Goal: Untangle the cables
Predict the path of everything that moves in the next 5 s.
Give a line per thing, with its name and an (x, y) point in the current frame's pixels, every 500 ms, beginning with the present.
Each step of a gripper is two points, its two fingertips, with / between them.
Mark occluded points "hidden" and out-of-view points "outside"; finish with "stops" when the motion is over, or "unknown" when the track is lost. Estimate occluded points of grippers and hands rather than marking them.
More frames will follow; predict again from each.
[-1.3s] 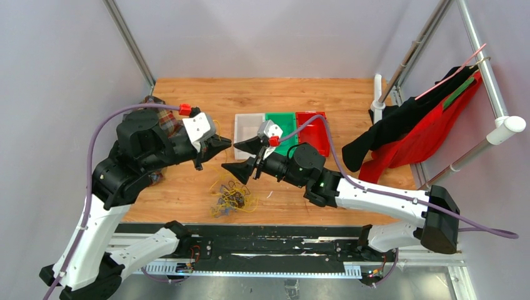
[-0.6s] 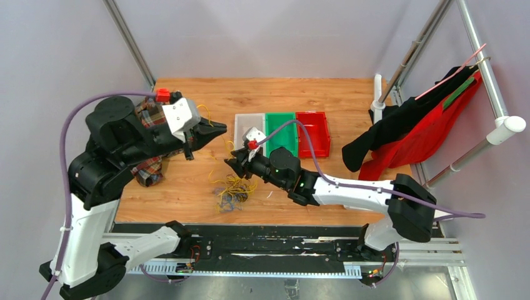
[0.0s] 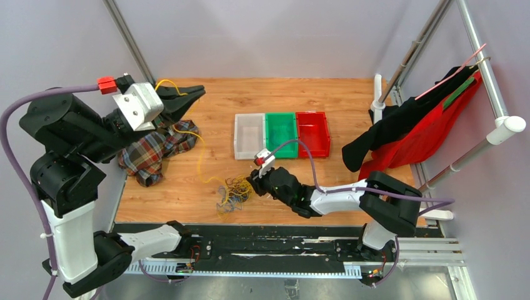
yellow cable: (199, 149) (212, 155) (224, 162) (237, 168) (242, 163) (252, 139) (291, 130) (309, 134) stops
robot's left gripper: (206, 87)/(206, 87) (213, 80)/(213, 80) (247, 120)/(247, 120) (250, 120)/(251, 120) (250, 122)/(250, 122) (239, 109)/(253, 129) (229, 129)/(244, 153) (222, 140)/(234, 164) stops
robot's right gripper: (247, 177)/(250, 175) (248, 173)/(262, 162) (247, 154)/(262, 138) (229, 152)/(242, 135) (224, 142)/(234, 130) (240, 125)/(241, 125) (307, 123)/(308, 123) (332, 125)/(332, 125) (325, 104)/(325, 104) (324, 124)/(324, 124) (313, 123)/(314, 123)

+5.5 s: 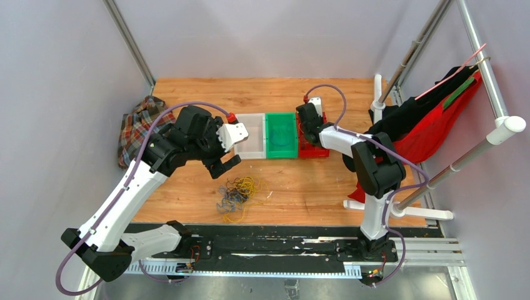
yellow cable: (239, 196) (239, 196) (239, 196) (239, 196) (239, 196) (243, 194) (242, 189) (240, 183) (238, 174) (230, 157) (215, 142)
yellow cable: (238, 197) (238, 197) (238, 197) (238, 197) (238, 197) (240, 197) (240, 196) (241, 195) (245, 196) (249, 196) (239, 192)
dark cable: (235, 194) (235, 194) (235, 194) (235, 194) (235, 194) (235, 193) (236, 190) (238, 186) (244, 189) (249, 192) (239, 186)
blue-grey cable: (228, 200) (228, 200) (228, 200) (228, 200) (228, 200) (230, 200) (232, 199) (235, 197) (238, 197) (240, 197) (235, 195)
robot's left gripper: (220, 142)/(231, 167) (221, 147)/(232, 172) (220, 155)/(229, 179) (230, 159)/(237, 180) (247, 172)/(248, 181) (250, 175)/(250, 175) (245, 163)/(245, 163) (240, 156)/(240, 156) (236, 147)/(236, 147) (210, 112)/(210, 112) (154, 57)/(154, 57)
robot's right gripper: (314, 133)/(318, 132) (306, 112)/(323, 112) (304, 124)/(307, 124) (304, 120)/(318, 121) (296, 145)/(307, 144) (292, 151)/(300, 150) (257, 166)/(270, 157) (238, 164)/(251, 153) (236, 164)/(250, 156) (247, 177)/(261, 170) (246, 177)/(260, 170)

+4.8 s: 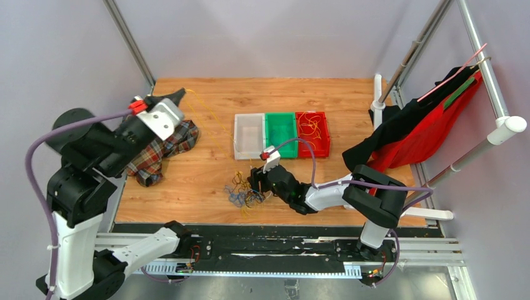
yellow cable: (219, 145) (210, 139) (201, 132) (203, 136) (207, 143) (209, 146) (210, 148) (199, 137) (160, 127) (120, 114) (117, 96)
yellow cable: (246, 195) (233, 188) (219, 182) (218, 184) (220, 189) (220, 190) (222, 185) (237, 188) (243, 188) (241, 189) (230, 189)
dark cable: (247, 189) (230, 183) (214, 177) (213, 179) (216, 184) (217, 185) (218, 181) (232, 180) (234, 185) (240, 192) (225, 187)
blue-grey cable: (239, 196) (232, 194) (224, 191) (224, 192) (226, 194) (227, 195) (228, 193) (238, 196) (241, 197) (244, 196) (240, 199)
robot's left gripper: (185, 88)/(185, 88) (140, 48)/(140, 48) (173, 70)/(173, 70) (191, 89)/(191, 89) (198, 94)/(198, 94) (201, 97)/(201, 97) (198, 96)/(198, 96) (177, 94)/(177, 94) (95, 80)/(95, 80) (28, 39)/(28, 39) outside
robot's right gripper: (248, 178)/(261, 171) (246, 172)/(261, 164) (231, 151)/(246, 137) (224, 109)/(241, 93) (208, 151)/(213, 130) (195, 157)/(198, 141) (199, 160)/(202, 154) (221, 167)/(226, 162) (232, 172)/(238, 166) (239, 172)/(242, 170) (238, 167)/(246, 161)

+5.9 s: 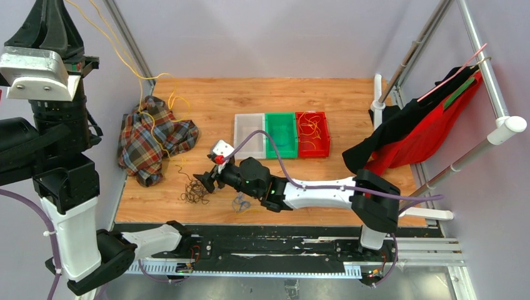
yellow cable: (141, 85) (139, 85) (146, 82) (131, 86) (164, 104) (190, 126) (210, 148) (216, 140) (213, 137) (224, 131) (273, 111)
yellow cable: (207, 194) (207, 194) (221, 193) (225, 192) stops
dark cable: (195, 191) (195, 191) (212, 191) (217, 191) stops
robot's left gripper: outside outside outside outside (111, 12)/(111, 12) (192, 65)/(192, 65) (199, 76)/(199, 76) (196, 81)/(196, 81) (197, 81)/(197, 81) (197, 81)/(197, 81) (201, 91)/(219, 121)
robot's right gripper: (194, 174)/(207, 156) (184, 177)/(188, 172) (229, 180)/(229, 180) (237, 177)/(238, 177) (222, 170)/(236, 157) (224, 140)/(240, 121) (203, 134)/(217, 115) (217, 143)/(229, 124) (209, 150)/(217, 129) (207, 134)/(208, 133) (258, 99)/(259, 99)

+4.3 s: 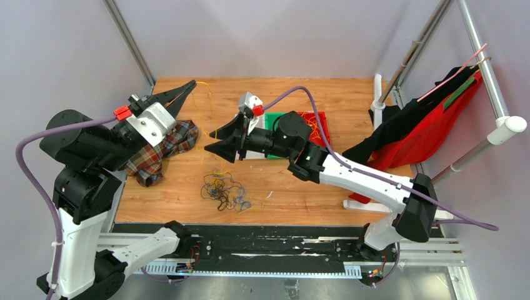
yellow cable: (209, 137) (258, 117) (300, 103) (311, 114) (311, 112) (309, 112) (308, 120) (309, 129) (311, 132) (312, 133) hidden
robot's left gripper: (197, 81)/(197, 81) (198, 83)/(208, 96) (204, 115)/(220, 145) (203, 128)/(217, 156) (205, 128)/(218, 156) (206, 127)/(219, 155) (206, 127)/(219, 155) (207, 126)/(220, 154) (207, 126)/(219, 154) (208, 128)/(220, 154) (220, 160)/(226, 179)
robot's right gripper: (205, 146)/(209, 135) (225, 116)/(226, 115) (306, 88)/(307, 88) (319, 91)/(320, 91) (318, 93)/(319, 93) (312, 76)/(313, 76) (314, 107)/(314, 107) (320, 122)/(320, 122) (311, 126)/(315, 126) (304, 117)/(315, 117) (267, 164)/(281, 158)

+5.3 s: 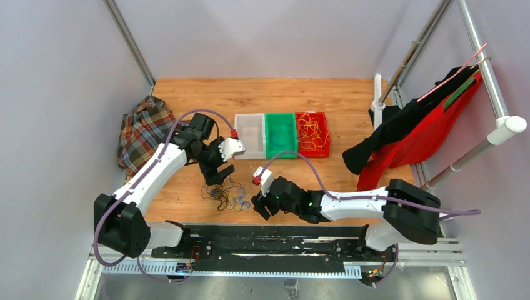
yellow cable: (225, 192) (225, 192) (227, 191) (223, 191) (220, 184) (226, 163) (222, 150) (210, 124) (154, 42) (163, 89) (208, 104)
dark cable: (219, 192) (219, 192) (221, 194) (220, 196) (216, 192) (219, 191) (230, 183) (237, 184) (241, 186) (234, 183) (247, 162)
blue-grey cable: (237, 199) (237, 199) (241, 200) (242, 201) (243, 201) (243, 200) (240, 197) (240, 197) (239, 196) (237, 193) (253, 169)
robot's left gripper: (216, 164)/(223, 183) (211, 161)/(218, 181) (218, 163)/(223, 187) (223, 169)/(225, 187) (221, 163)/(221, 163) (216, 141)/(216, 141) (211, 130)/(211, 130) (185, 90)/(185, 91) (101, 11)/(101, 11) (140, 39)/(140, 39) (189, 81)/(190, 82)
robot's right gripper: (254, 207)/(264, 194) (249, 199)/(250, 198) (234, 181)/(234, 180) (227, 179)/(227, 179) (227, 175)/(233, 167) (224, 169)/(236, 154) (213, 162)/(218, 157) (228, 176)/(233, 172) (234, 185)/(241, 179) (223, 166)/(236, 154) (215, 145)/(228, 127)

